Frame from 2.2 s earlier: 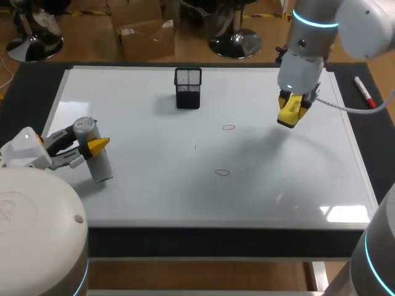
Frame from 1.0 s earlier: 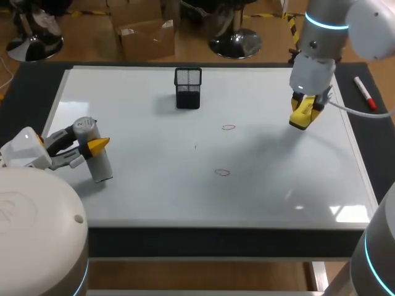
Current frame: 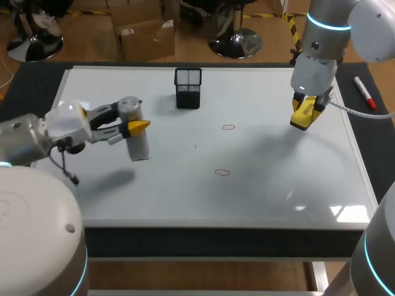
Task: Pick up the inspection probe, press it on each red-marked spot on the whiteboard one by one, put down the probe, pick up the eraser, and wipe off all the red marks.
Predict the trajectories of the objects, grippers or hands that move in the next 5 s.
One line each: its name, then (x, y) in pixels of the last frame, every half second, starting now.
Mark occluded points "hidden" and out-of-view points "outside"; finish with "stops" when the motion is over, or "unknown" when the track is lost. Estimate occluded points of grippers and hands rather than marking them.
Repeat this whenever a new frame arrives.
grey inspection probe: (134, 129) (170, 113) (202, 102) (216, 100) (225, 99) (228, 100) (229, 100) (229, 93) (230, 80) (234, 63) (237, 51)
robot's left gripper: (137, 112) (176, 97) (209, 87) (228, 84) (233, 83) (236, 84) (237, 85) (237, 78) (240, 63) (243, 45) (247, 33)

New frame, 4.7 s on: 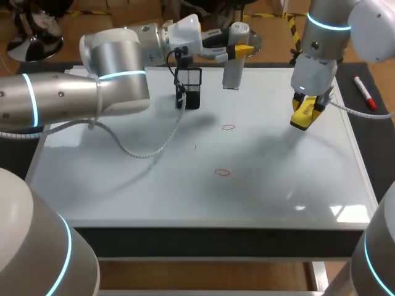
grey inspection probe: (236, 56) (237, 47) (238, 46) (238, 45) (238, 45) (238, 45) hidden (238, 45) hidden hidden hidden
yellow whiteboard eraser: (305, 113) (305, 113) (305, 113) (302, 112) (282, 108) (250, 111) (227, 116) (219, 120) (221, 125) (226, 127) (239, 128)
robot's left gripper: (245, 39) (247, 30) stops
robot's right gripper: (307, 114) (307, 114) (307, 114) (307, 114) (284, 108) (250, 113) (225, 117) (219, 121) (222, 127) (226, 129) (240, 131)

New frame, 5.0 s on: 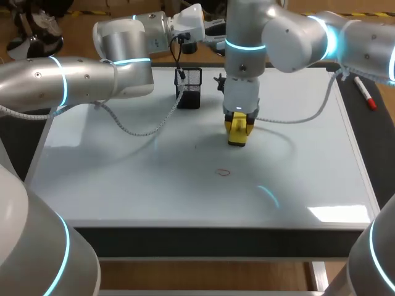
grey inspection probe: hidden hidden (238, 45) (238, 45) (238, 45) (237, 55) (235, 71) (233, 87) (232, 107) (230, 124) (228, 132)
yellow whiteboard eraser: (239, 128) (259, 123) (279, 118) (290, 118) (295, 118) stops
robot's left gripper: (246, 28) (246, 28) (246, 28) (246, 28) (246, 28) (249, 30) (251, 43) (245, 66) (242, 91) (242, 111) (241, 118)
robot's right gripper: (240, 131) (253, 132) (279, 119) (295, 118) stops

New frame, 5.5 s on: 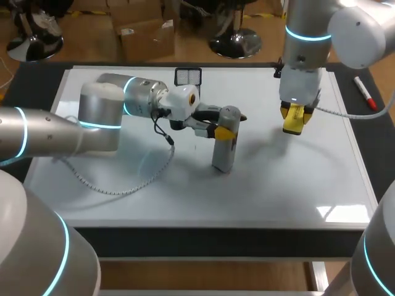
grey inspection probe: (226, 139) (225, 141) (225, 141) (224, 140) (220, 136) (215, 131) (194, 118) (172, 107) (150, 97) (136, 92) (134, 92)
robot's left gripper: (237, 124) (236, 128) (235, 128) (234, 129) (234, 127) (228, 123) (204, 107) (177, 91) (153, 81) (139, 77) (138, 78)

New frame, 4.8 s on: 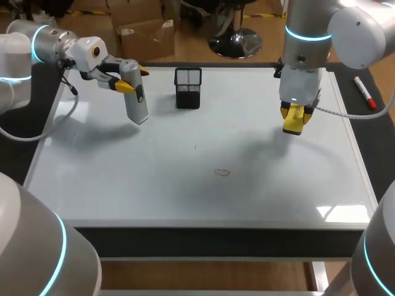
yellow whiteboard eraser: (295, 118) (291, 120) (260, 138) (230, 156) (210, 168) (210, 172) (218, 174) (230, 175) (241, 174) (242, 159) (242, 152)
robot's right gripper: (296, 118) (293, 120) (258, 140) (222, 164) (210, 168) (210, 174) (218, 177) (231, 177) (243, 178) (243, 160) (242, 157)

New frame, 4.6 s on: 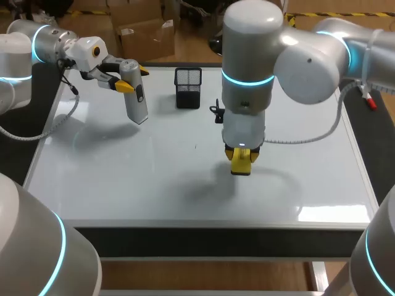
yellow whiteboard eraser: (241, 157) (242, 151) (243, 134) (243, 114) (238, 103) (236, 100) (235, 100) stops
robot's right gripper: (243, 158) (242, 157) (245, 135) (246, 115) (238, 104) (236, 101) (236, 101) (236, 100) (247, 98) (268, 87) (281, 78)

